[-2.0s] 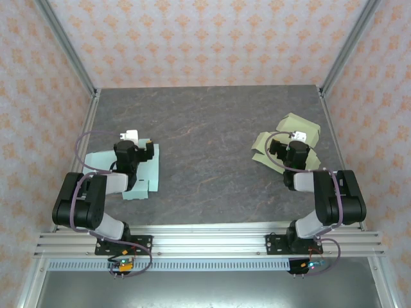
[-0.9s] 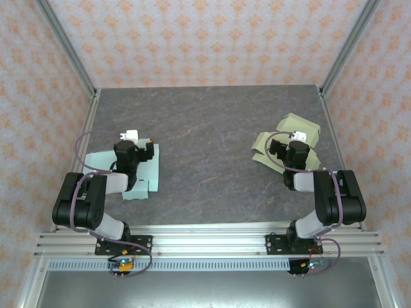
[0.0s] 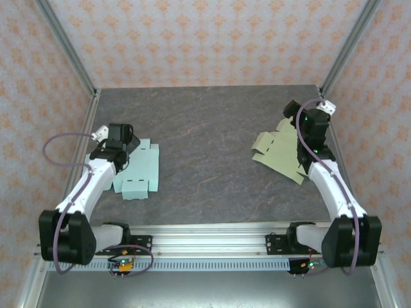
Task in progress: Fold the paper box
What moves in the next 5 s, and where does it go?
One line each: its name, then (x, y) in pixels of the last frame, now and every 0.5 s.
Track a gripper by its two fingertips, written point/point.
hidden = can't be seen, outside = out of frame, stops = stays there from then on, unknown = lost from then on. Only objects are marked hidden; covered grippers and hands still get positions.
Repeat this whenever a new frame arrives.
light blue paper box: (123, 169) (138, 162) (190, 151) (192, 150) (193, 150) (190, 151) (189, 151) (189, 150) (190, 149) (192, 148) (196, 126)
robot's left gripper: (111, 156)/(129, 139) (141, 167)/(159, 157) (192, 155)/(213, 155) (162, 136)/(183, 132) (145, 168)/(167, 162) (141, 170)/(162, 164) (141, 170)/(163, 164) (142, 170)/(163, 164) (143, 171)/(164, 164) (146, 170)/(167, 163) (137, 141)/(157, 128)
robot's right gripper: (295, 103)/(315, 117) (256, 123)/(276, 132) (259, 119)/(279, 129) (235, 129)/(249, 135) (220, 140)/(231, 145) (211, 143)/(221, 150) (208, 143)/(216, 148) (205, 142)/(214, 148) (208, 140)/(215, 145) (209, 143)/(210, 144) (215, 126)/(215, 126)

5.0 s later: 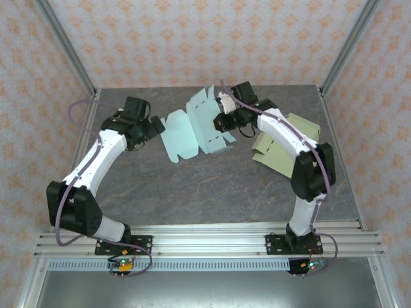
light blue paper box: (196, 126) (199, 126) (207, 138) (207, 138) (205, 136) (204, 145) (203, 153) (206, 159) (215, 159) (224, 159) (230, 164)
robot's left gripper: (137, 141)/(158, 129) (124, 141)/(139, 122) (152, 158)/(167, 143) (156, 155)/(172, 142) (145, 150)/(161, 135) (130, 129)/(148, 116) (148, 150)/(167, 139) (157, 151)/(176, 141) (160, 140)/(180, 132) (168, 119)/(187, 120) (168, 142)/(186, 143)
robot's right gripper: (215, 126)/(215, 126) (208, 135)/(211, 127) (229, 140)/(238, 137) (232, 155)/(240, 160) (227, 153)/(227, 153) (230, 139)/(231, 136) (247, 122)/(256, 123) (232, 160)/(237, 164) (227, 145)/(228, 145) (235, 132)/(235, 132) (226, 134)/(226, 134)

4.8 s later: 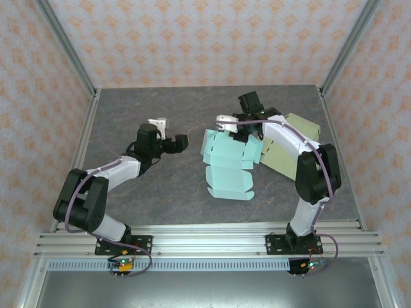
light blue paper box: (230, 163) (231, 166) (230, 160) (230, 161) (230, 162) (231, 163) (230, 166) (229, 170) stops
robot's left gripper: (167, 137)/(186, 137) (178, 149)/(195, 153) (181, 147)/(197, 152) (186, 143)/(199, 148) (188, 147)/(201, 154) (192, 150)/(205, 161) (189, 152)/(201, 162) (181, 149)/(195, 152) (186, 149)/(202, 146) (187, 160)/(203, 156) (173, 157)/(191, 151)
robot's right gripper: (230, 132)/(230, 132) (225, 134)/(225, 134) (224, 130)/(224, 130) (219, 133)/(219, 133) (220, 136)/(220, 136) (216, 140)/(216, 140) (213, 148)/(213, 140) (223, 112)/(246, 107) (231, 132)/(243, 150) (220, 129)/(227, 146) (219, 138)/(222, 146)

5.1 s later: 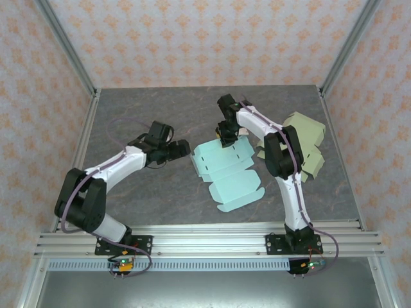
light blue paper box: (229, 172) (215, 160) (214, 155) (214, 150) (215, 147) (218, 149) (216, 150) (216, 151) (216, 149) (214, 153) (211, 158)
robot's left gripper: (170, 156)/(187, 150) (150, 158)/(168, 152) (149, 153)/(167, 148) (165, 146)/(181, 147) (181, 145)/(192, 148) (191, 145)/(202, 149) (181, 151)/(196, 157) (177, 155)/(189, 160) (189, 149)/(196, 152) (194, 144)/(202, 146) (193, 143)/(197, 143)
robot's right gripper: (220, 140)/(222, 145) (212, 130)/(212, 130) (209, 118)/(209, 118) (210, 125)/(210, 125) (211, 126)/(211, 126) (212, 128)/(212, 128) (210, 129)/(210, 129) (208, 131)/(208, 131) (209, 129)/(209, 129) (218, 131)/(218, 131) (215, 130)/(215, 131)

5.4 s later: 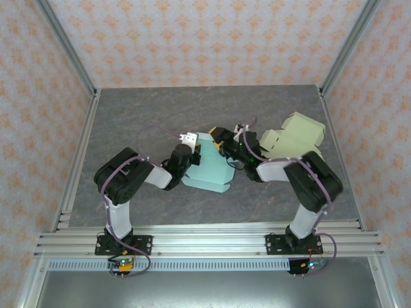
light blue paper box: (209, 162) (211, 165) (209, 169) (208, 169) (208, 169) (208, 169) (208, 168) (202, 163) (195, 163) stops
robot's left gripper: (195, 143)/(198, 144) (195, 147)/(198, 148) (194, 152)/(196, 153) (190, 152)/(199, 156) (187, 148)/(195, 150) (192, 150)/(194, 151) (193, 149)/(194, 149) (184, 145)/(185, 145) (181, 146)/(182, 147) (178, 147)/(179, 147) (176, 148)/(177, 148)
robot's right gripper: (210, 131)/(213, 139) (237, 101)/(249, 107) (207, 144)/(218, 144) (204, 145)/(212, 143) (204, 144)/(212, 142) (202, 148)/(211, 145) (208, 146)/(218, 144) (235, 140)/(245, 135) (223, 149)/(229, 141) (220, 154)/(225, 146) (220, 162)/(222, 153)

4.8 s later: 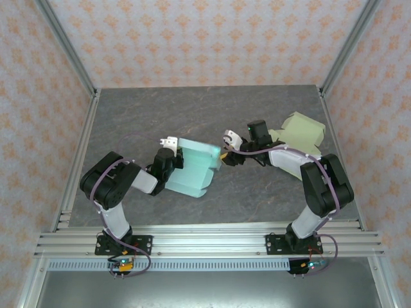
light blue paper box: (192, 167) (193, 164) (193, 165) (192, 165) (191, 166) (191, 164) (191, 164) (191, 163) (191, 163) (193, 160) (193, 157)
robot's right gripper: (221, 158)/(224, 149) (218, 160)/(220, 151) (227, 156)/(232, 142) (223, 151)/(226, 139) (210, 157)/(212, 149) (208, 159)/(213, 147) (218, 156)/(221, 144) (217, 158)/(218, 148) (209, 156)/(211, 149) (203, 146)/(209, 141) (208, 133)/(209, 133)

